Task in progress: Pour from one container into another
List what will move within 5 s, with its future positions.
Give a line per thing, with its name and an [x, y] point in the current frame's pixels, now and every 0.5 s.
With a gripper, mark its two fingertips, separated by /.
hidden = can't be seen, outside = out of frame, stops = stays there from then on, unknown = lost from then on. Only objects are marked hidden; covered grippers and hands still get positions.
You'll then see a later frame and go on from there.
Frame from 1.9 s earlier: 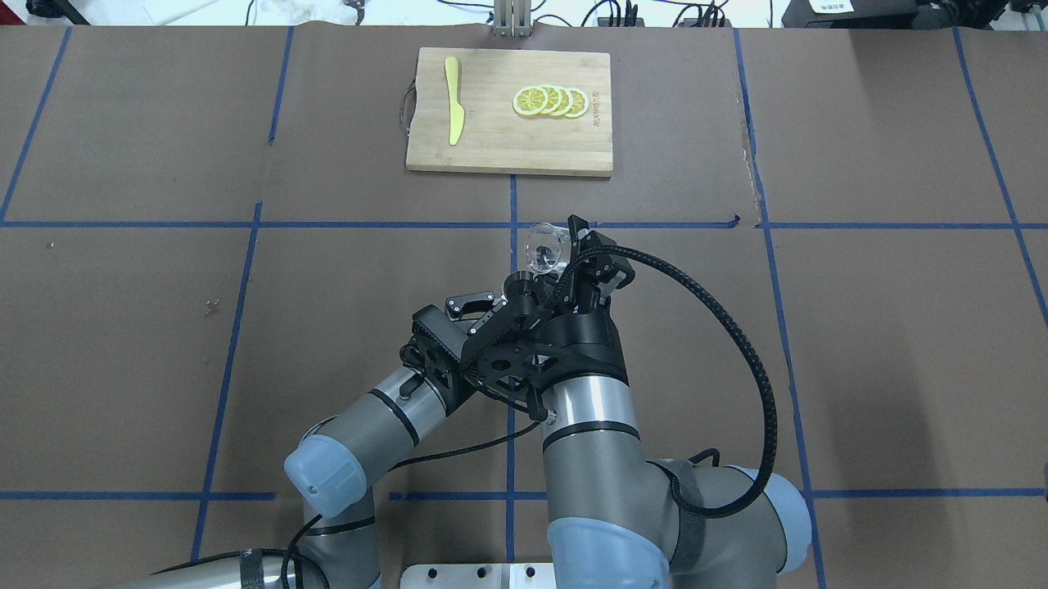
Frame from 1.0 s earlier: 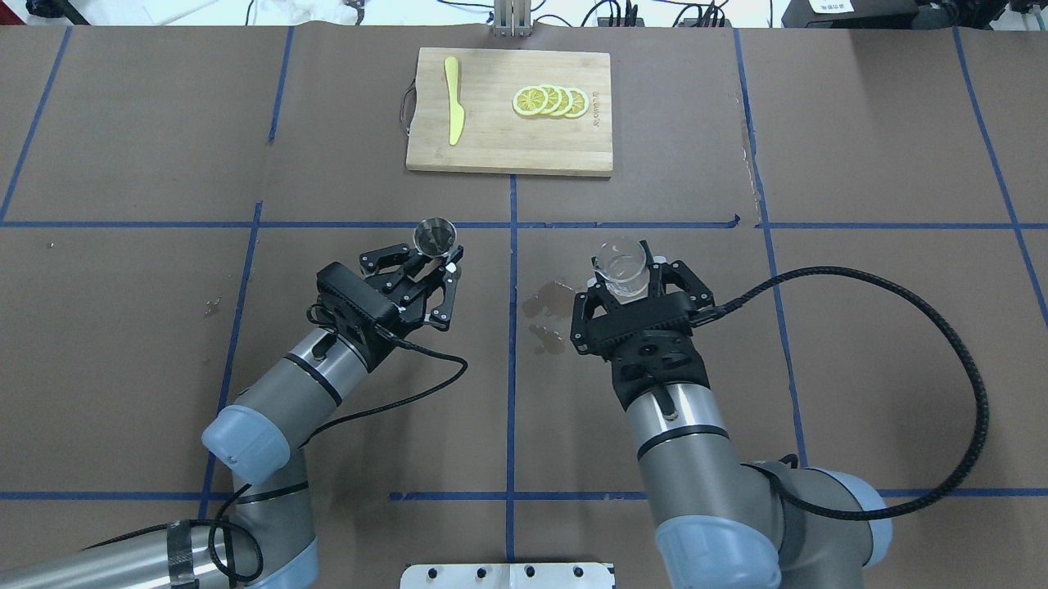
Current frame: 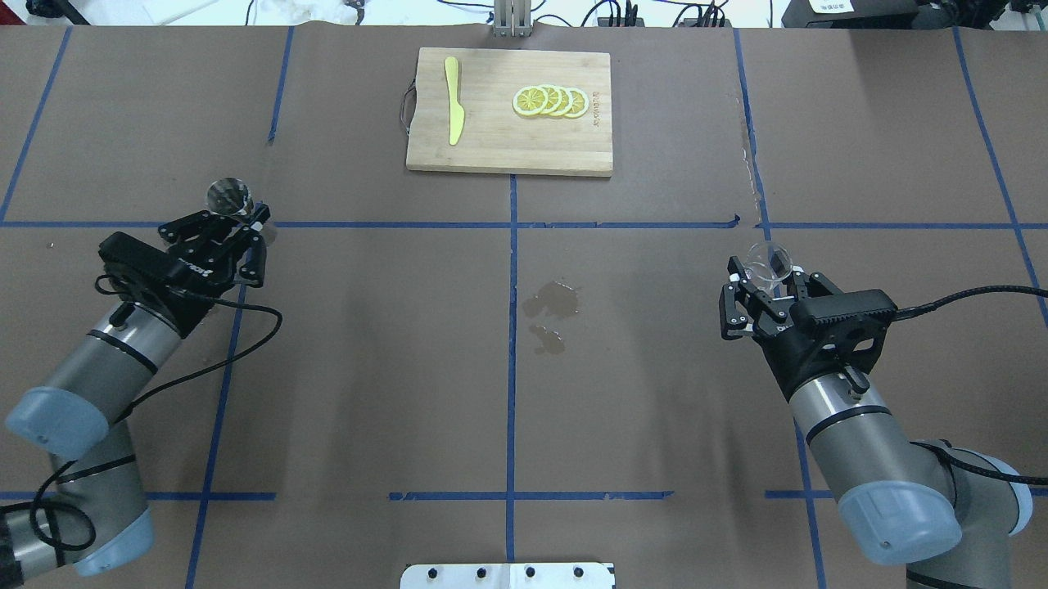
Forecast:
steel jigger: [242, 211] [116, 230] [87, 247] [76, 266] [92, 286] [100, 297] [103, 302] [106, 308] stops
robot's left gripper: [249, 203]/[263, 209] [119, 219]/[134, 222] [64, 230]/[79, 230] [97, 262]/[111, 264] [105, 278]/[119, 280] [114, 291]/[128, 293] [119, 299]/[132, 301] [119, 300]/[132, 302] [99, 301]/[146, 309] [95, 306]/[152, 316] [83, 310]/[138, 320]

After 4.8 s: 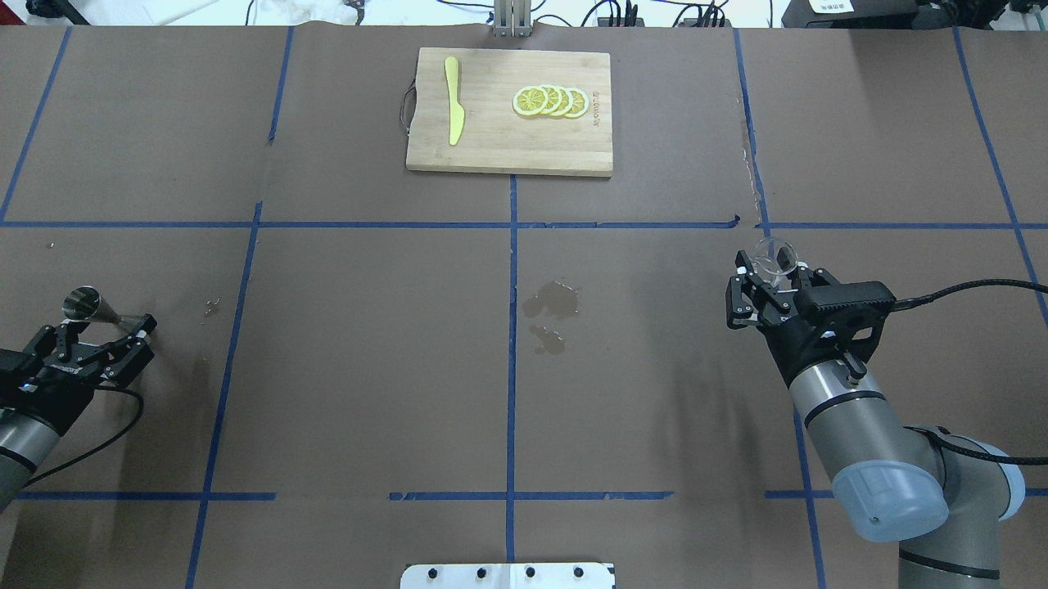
small clear glass beaker: [773, 267] [772, 267] [771, 267] [771, 267] [772, 267] [773, 269] [775, 270] [776, 270] [782, 278] [790, 284] [794, 289]
robot's left gripper: [95, 308]/[151, 318] [59, 315]/[112, 326] [71, 334]/[121, 347] [15, 341]/[66, 358] outside outside outside outside/[8, 201] outside/[1, 159] outside outside
robot's right gripper: [741, 251]/[778, 248] [741, 251]/[778, 248] [740, 251]/[777, 248] [740, 252]/[777, 249] [741, 253]/[778, 250] [743, 254]/[779, 251] [743, 257]/[778, 254] [745, 256]/[781, 253] [751, 265]/[784, 262] [762, 271]/[794, 268] [768, 272]/[801, 270]

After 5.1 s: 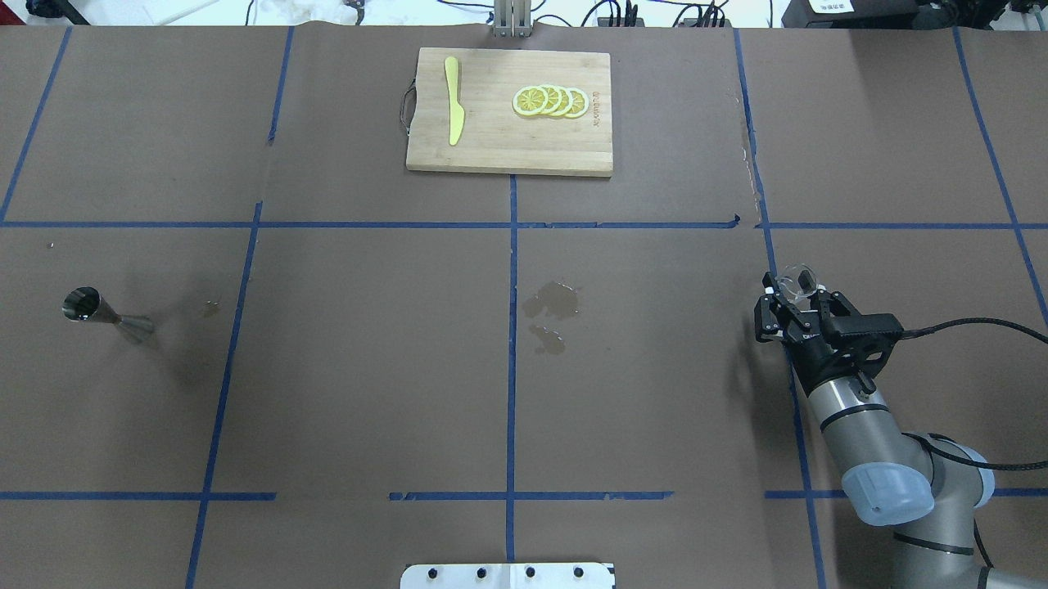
small clear glass beaker: [794, 290] [784, 292] [778, 301] [776, 308] stops
robot's right gripper: [767, 272]/[799, 270] [760, 273]/[791, 272] [754, 283]/[785, 281] [752, 290]/[784, 288] [752, 294]/[783, 292] [751, 296]/[782, 294] [751, 297]/[782, 295] [749, 298]/[785, 296] [740, 303]/[796, 299] [741, 311]/[798, 306] [759, 328]/[816, 321]

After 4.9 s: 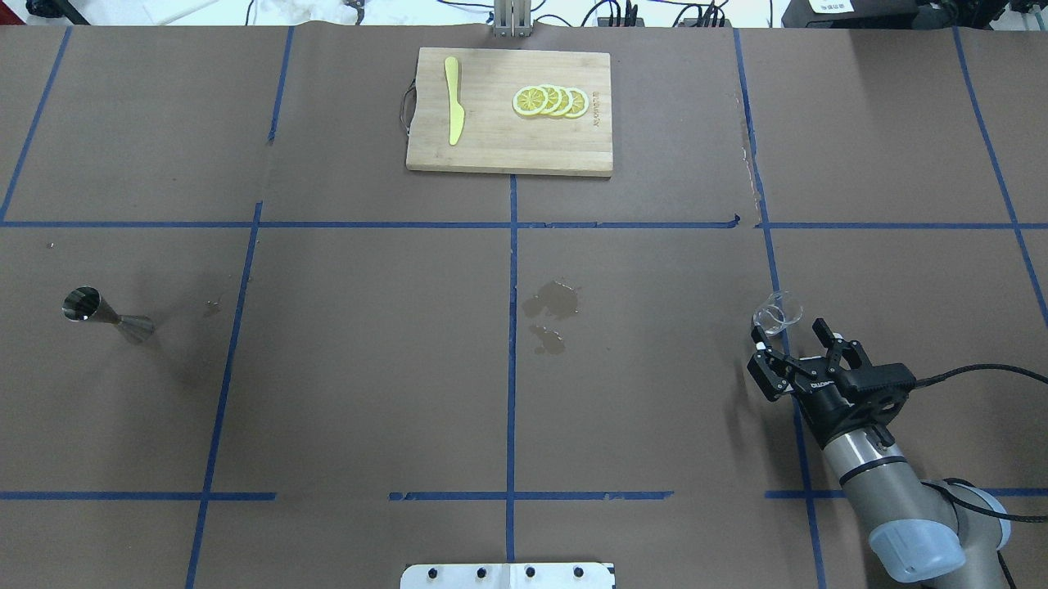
robot's right gripper: [755, 325]/[812, 319] [781, 342]/[838, 333] [803, 348]/[861, 337] [823, 328]/[880, 318] [865, 282]/[921, 277] [936, 237]/[995, 234] [1030, 223]/outside outside outside outside outside

